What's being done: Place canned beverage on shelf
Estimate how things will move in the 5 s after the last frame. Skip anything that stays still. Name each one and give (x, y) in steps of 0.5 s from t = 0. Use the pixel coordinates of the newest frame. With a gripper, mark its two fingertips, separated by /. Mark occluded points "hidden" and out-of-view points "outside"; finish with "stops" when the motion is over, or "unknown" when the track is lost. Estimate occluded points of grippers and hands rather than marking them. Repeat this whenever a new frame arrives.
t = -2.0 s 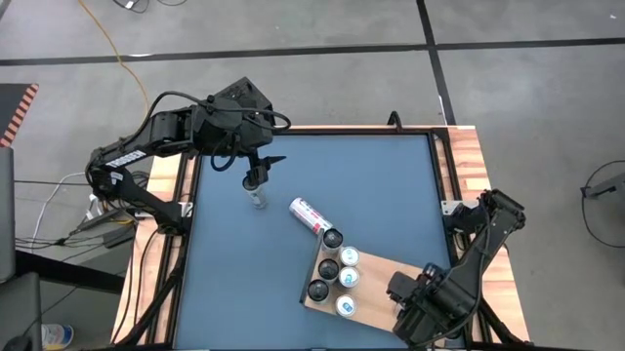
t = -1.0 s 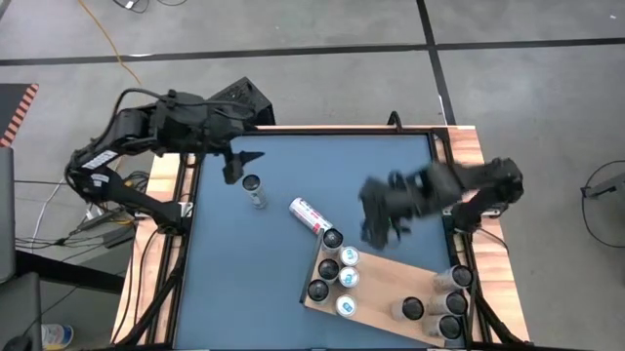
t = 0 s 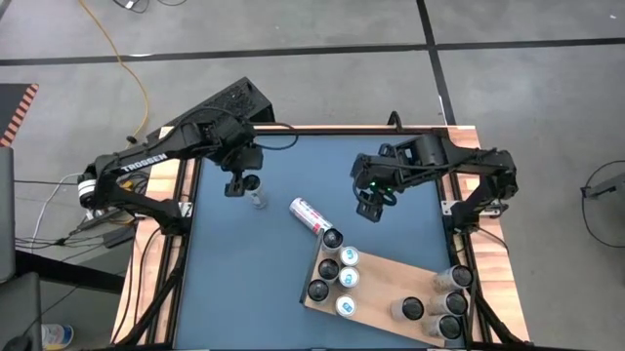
silver can with dark top: (255, 191) (255, 191) (255, 191) (255, 191) (256, 191) (259, 191) (257, 178) (263, 171) (272, 171) (276, 172) (277, 173)
robot's left gripper: (258, 165)/(256, 183) (254, 158)/(254, 176) (241, 164)/(245, 181) (244, 182)/(247, 199) (255, 183)/(260, 197) (261, 186)/(266, 196) (260, 174)/(269, 183) (260, 162)/(271, 172) (271, 163)/(282, 175) (273, 160)/(284, 173) (276, 163)/(286, 177)
robot's right gripper: (359, 198)/(367, 178) (359, 199)/(367, 180) (359, 201)/(367, 181) (359, 198)/(367, 179) (359, 198)/(367, 179) (343, 198)/(350, 177) (322, 180)/(329, 159) (290, 176)/(295, 154) (288, 170)/(292, 148) (283, 171)/(285, 148) (279, 180)/(278, 159)

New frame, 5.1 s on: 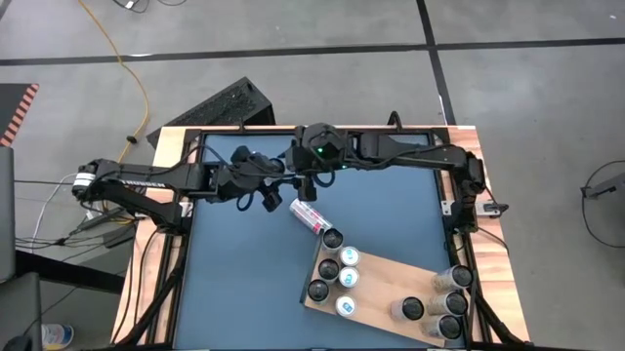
silver can with dark top: (277, 174) (284, 175) (299, 177) (321, 181) (343, 184) (376, 209) (412, 239) (426, 256) (426, 263) (422, 273) (419, 277)
robot's left gripper: (274, 164)/(285, 178) (282, 168)/(290, 184) (289, 174)/(296, 191) (290, 183)/(295, 203) (281, 189)/(282, 210) (279, 185)/(281, 206) (278, 179)/(282, 200) (277, 164)/(285, 182) (273, 150)/(284, 166) (270, 143)/(283, 158) (270, 145)/(283, 160)
robot's right gripper: (278, 179)/(278, 158) (278, 183)/(277, 162) (285, 184)/(284, 168) (292, 186)/(290, 171) (334, 185)/(332, 170) (410, 225)/(403, 208) (428, 258)/(417, 241) (438, 276)/(424, 260) (438, 275)/(424, 260) (436, 283)/(422, 269) (430, 284)/(417, 270)

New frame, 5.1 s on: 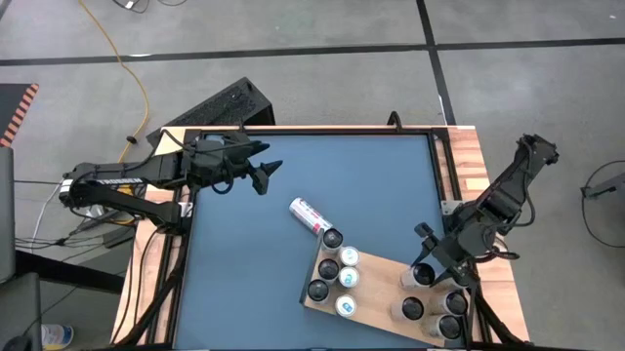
robot's left gripper: (271, 145)/(283, 160) (271, 145)/(283, 160) (271, 145)/(283, 160) (271, 145)/(283, 160) (271, 145)/(283, 161) (271, 145)/(283, 161) (271, 145)/(283, 161) (271, 145)/(283, 161) (269, 150)/(281, 161) (286, 167)/(291, 186) (295, 178)/(294, 196)
robot's right gripper: (428, 285)/(416, 271) (425, 286)/(412, 272) (421, 288)/(409, 273) (422, 287)/(410, 272) (422, 291)/(410, 276) (423, 292)/(409, 274) (429, 296)/(411, 273) (437, 286)/(418, 264) (412, 215)/(409, 189) (383, 166)/(396, 147) (357, 182)/(367, 162)

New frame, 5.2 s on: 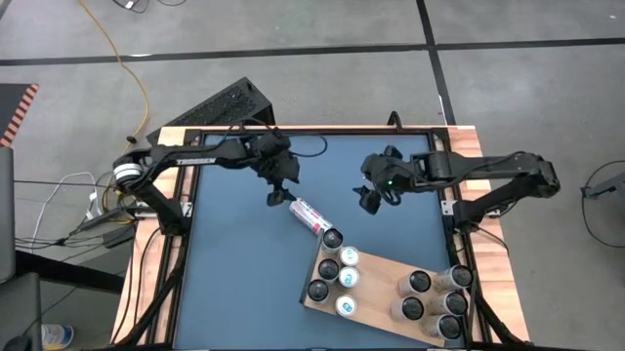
silver can with red lettering: (311, 216) (311, 216) (311, 217) (310, 215) (300, 196) (283, 171) (276, 166) (276, 174) (276, 178) stops
robot's left gripper: (299, 182)/(297, 198) (307, 191)/(302, 207) (310, 203)/(304, 218) (298, 204)/(294, 219) (289, 185)/(284, 199) (285, 152)/(275, 162) (287, 152)/(274, 158) (279, 170)/(265, 173) (289, 179)/(274, 182) (296, 182)/(283, 188) (296, 188)/(284, 198)

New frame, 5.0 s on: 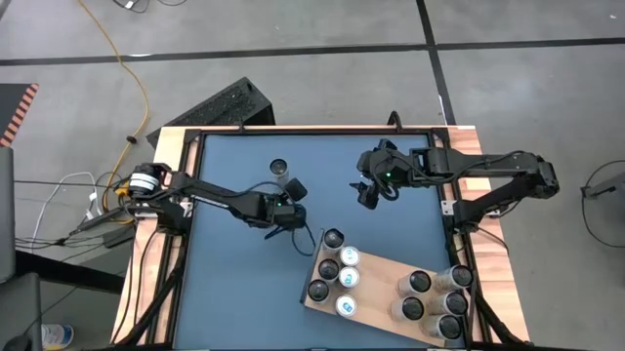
silver can with red lettering: (280, 176) (280, 176) (280, 176) (280, 176) (280, 176) (280, 176) (280, 176) (285, 178) (318, 152) (386, 165) (400, 213)
robot's left gripper: (296, 188)/(284, 198) (297, 200)/(286, 213) (273, 171)/(277, 192) (247, 159)/(257, 178) (247, 164)/(257, 183) (246, 166)/(256, 184) (246, 166)/(256, 184) (245, 166)/(256, 184) (244, 162)/(255, 180) (244, 159)/(256, 177) (246, 157)/(258, 175)
robot's right gripper: (350, 183)/(358, 163) (347, 178)/(356, 158) (302, 172)/(308, 152) (273, 166)/(280, 148) (273, 173)/(279, 155) (271, 178)/(276, 159) (272, 178)/(277, 160) (276, 175)/(280, 164) (301, 145)/(307, 132) (388, 153)/(400, 143) (397, 202)/(408, 193)

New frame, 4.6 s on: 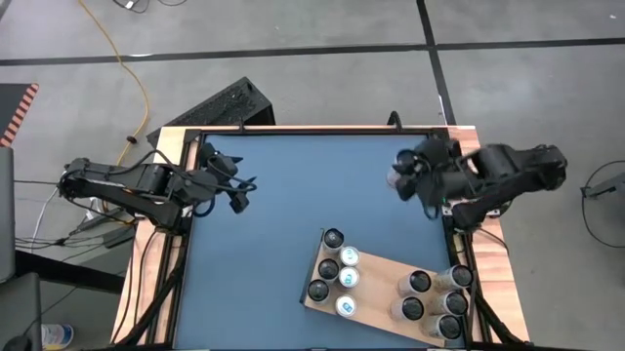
silver can with dark top: (414, 283) (414, 283) (414, 283) (414, 283) (414, 283) (413, 284) (412, 286) (411, 289) (409, 291) stops
silver can with red lettering: (400, 170) (399, 223) (414, 249) (417, 249) (415, 252) (414, 255) (413, 258) (412, 262) (411, 265) stops
robot's left gripper: (245, 159)/(256, 176) (246, 157)/(259, 175) (245, 148)/(259, 164) (245, 145)/(260, 159) (260, 150)/(275, 165) stops
robot's right gripper: (396, 163)/(408, 153) (399, 210)/(409, 201) (412, 238)/(422, 230) (415, 239)/(424, 229) (410, 249)/(419, 238) (411, 255)/(420, 244) (412, 258)/(421, 247) (409, 260)/(418, 249) (407, 262)/(417, 251) (408, 267)/(422, 251) (406, 268)/(422, 249)

